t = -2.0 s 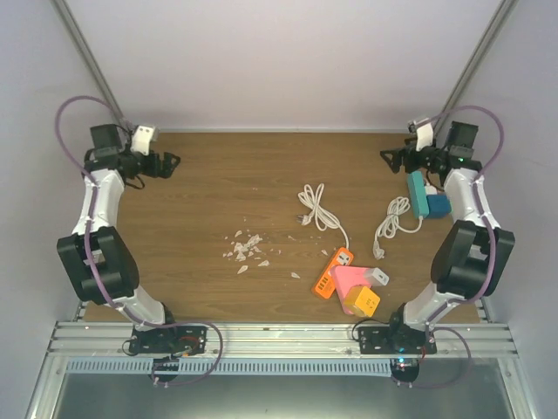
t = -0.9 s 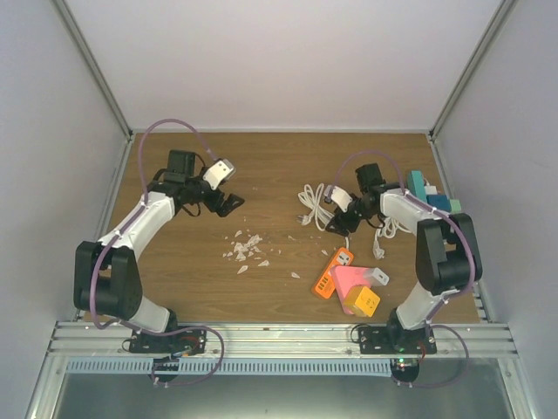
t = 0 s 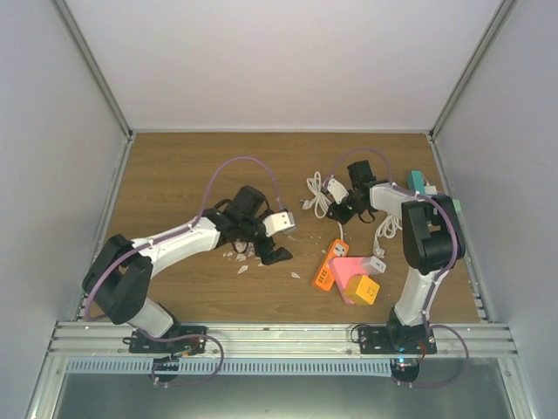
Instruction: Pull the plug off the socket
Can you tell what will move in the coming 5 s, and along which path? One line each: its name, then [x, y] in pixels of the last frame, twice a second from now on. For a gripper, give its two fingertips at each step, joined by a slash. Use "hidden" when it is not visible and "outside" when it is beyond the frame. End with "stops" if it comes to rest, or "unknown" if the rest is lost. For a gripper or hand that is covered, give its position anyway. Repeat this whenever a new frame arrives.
orange power strip: [330, 265] [334, 253] [336, 251] [340, 247] [321, 241] [296, 237] [276, 227] stops
pink triangular socket adapter: [349, 273] [352, 264] [354, 260] [355, 258] [330, 253] [301, 248] [278, 241] stops
yellow cube plug adapter: [362, 290] [360, 280] [358, 278] [357, 276] [325, 269] [291, 264] [263, 250] stops
white charger plug: [374, 265] [376, 258] [377, 258] [378, 259] [351, 258] [321, 260] [293, 250] stops
bundled white power cord: [318, 196] [334, 186] [343, 184] [349, 184] [351, 187] [349, 195] [342, 200] [348, 200] stops
robot's left gripper: [283, 230]/[291, 258] [314, 256]/[322, 288] [320, 247]/[331, 274] [325, 244]/[332, 261] [307, 236]/[313, 253] [276, 231]/[278, 247] [260, 219]/[259, 234] [250, 204]/[252, 232] [230, 202]/[238, 233] [252, 230]/[254, 264] [260, 239]/[261, 269]
robot's right gripper: [329, 215]/[331, 213] [341, 206]/[343, 204] [348, 204]/[350, 203] [350, 205]/[358, 201] [342, 202]/[361, 192] [338, 201]/[350, 182] [319, 227]/[324, 200] [303, 240]/[304, 209] [288, 259]/[285, 227] [286, 265]/[283, 233] [281, 268]/[277, 236]

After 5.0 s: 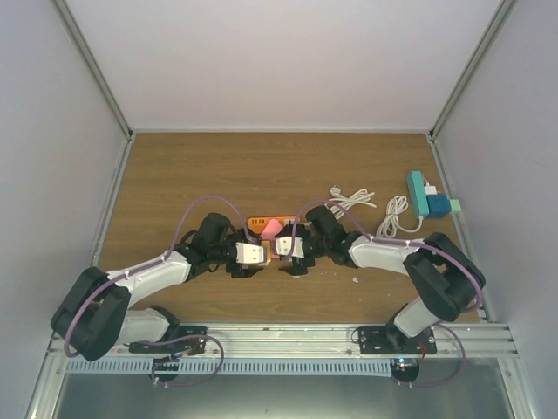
orange power strip: [274, 225] [272, 224] [269, 221] [266, 219] [262, 217] [260, 216] [261, 214] [266, 205] [268, 208] stops
pink triangular socket adapter: [275, 242] [274, 240] [272, 238] [269, 235] [266, 233] [265, 232] [263, 229] [265, 221] [267, 223] stops
yellow cube plug adapter: [260, 251] [259, 251] [258, 248] [256, 246] [253, 244] [251, 243] [251, 243] [253, 244] [237, 231] [208, 209] [185, 203]
white charger plug: [290, 251] hidden hidden hidden hidden hidden hidden hidden hidden hidden [282, 234]
robot's left gripper: [260, 239]/[261, 268] [259, 240]/[261, 261] [257, 237]/[259, 258] [256, 236]/[258, 257] [252, 232]/[255, 253] [252, 234]/[253, 255] [249, 231]/[252, 252] [255, 236]/[256, 257] [236, 222]/[239, 243] [202, 193]/[206, 212] [179, 188]/[182, 207]
robot's right gripper: [280, 268]/[276, 237] [274, 260]/[273, 231] [271, 255]/[270, 231] [270, 253]/[269, 232] [268, 249]/[267, 231] [266, 248]/[266, 231] [264, 246]/[264, 229] [265, 237]/[267, 221] [267, 241]/[268, 224] [262, 243]/[264, 217] [278, 240]/[282, 213]

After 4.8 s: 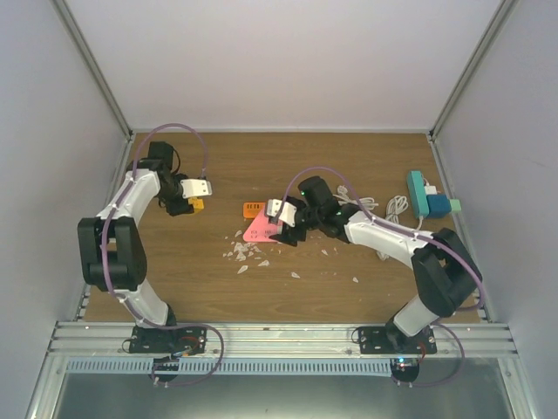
yellow cube plug adapter: [192, 203] [177, 203] [169, 206] [162, 212] [160, 219] [160, 219] [160, 219] [160, 219] [160, 219] [160, 219] hidden
white charger plug: [282, 234] [282, 235] [282, 235] [282, 235] [282, 235] [282, 235] [282, 235] [282, 235] [283, 234] [285, 230] [284, 220]
robot's left gripper: [188, 193]/[191, 212] [174, 193]/[176, 210] [170, 195]/[171, 212] [161, 205]/[160, 222] [161, 209]/[161, 230] [181, 186]/[186, 212] [236, 194]/[245, 219] [258, 203]/[268, 224] [260, 211]/[269, 231] stops
robot's right gripper: [270, 237]/[274, 210] [280, 243]/[283, 215] [281, 244]/[284, 216] [281, 245]/[284, 216] [283, 244]/[286, 216] [289, 253]/[291, 225] [286, 249]/[286, 221] [283, 246]/[282, 223] stops

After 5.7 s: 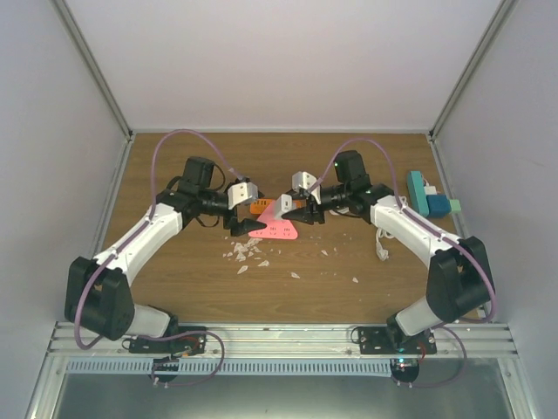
white charger plug: [282, 206] [281, 207] [280, 208] [252, 199] [207, 185] [175, 178] [173, 182] [171, 184] [169, 185] [169, 185] hidden
robot's left gripper: [262, 196]/[265, 226] [274, 205]/[276, 228] [276, 208]/[278, 224] [259, 198]/[264, 213] [195, 186]/[206, 195] [164, 183]/[176, 189] [159, 187]/[171, 194] [157, 183]/[178, 197] [166, 153]/[188, 170] [202, 162]/[217, 180] [214, 167]/[231, 182]
robot's right gripper: [283, 216]/[283, 199] [281, 216]/[280, 199] [280, 218]/[278, 202] [281, 220]/[280, 191] [283, 217]/[285, 188] [284, 220]/[285, 190] [284, 223]/[285, 194] [281, 215]/[284, 188] [285, 206]/[290, 184] [297, 209]/[302, 187] [298, 213]/[301, 191]

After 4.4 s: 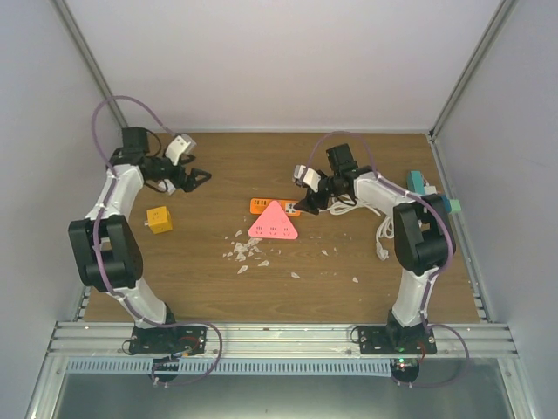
orange power strip: [276, 207] [276, 207] [276, 207] [275, 210] [273, 216] stops
pink triangular socket adapter: [273, 223] [273, 223] [273, 223] [272, 225] [271, 231] stops
robot's left gripper: [194, 158]/[211, 176] [213, 167]/[230, 183] [215, 170]/[233, 183] [226, 180]/[239, 190] [242, 220]/[248, 221] [249, 234]/[254, 232] [257, 243]/[260, 241] stops
robot's right gripper: [295, 207]/[300, 186] [299, 212]/[303, 190] [292, 222]/[293, 200] [291, 218]/[292, 204] [289, 228]/[290, 214] stops

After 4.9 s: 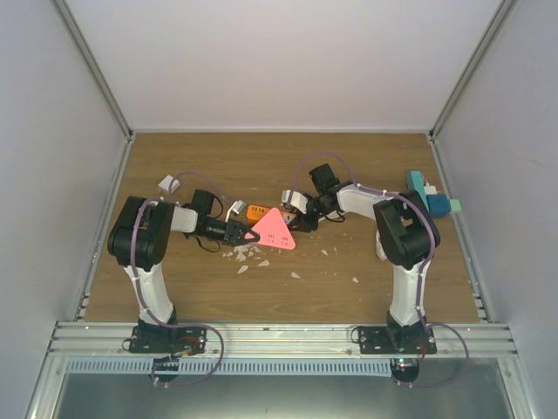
pink triangular socket adapter: [271, 231] [274, 232] [266, 224] [246, 197] [226, 157] [211, 149] [205, 150] [202, 151] [201, 152] [198, 157] [196, 161]
robot's left gripper: [258, 240]/[260, 239] [259, 240]/[260, 241] [251, 233]/[253, 234] [231, 208]/[234, 209] [212, 165]/[216, 166] [201, 161]/[206, 160] [195, 162]/[200, 160] [191, 161]/[197, 158] [185, 162]/[197, 158] [177, 157]/[194, 155] [178, 160]/[199, 163]

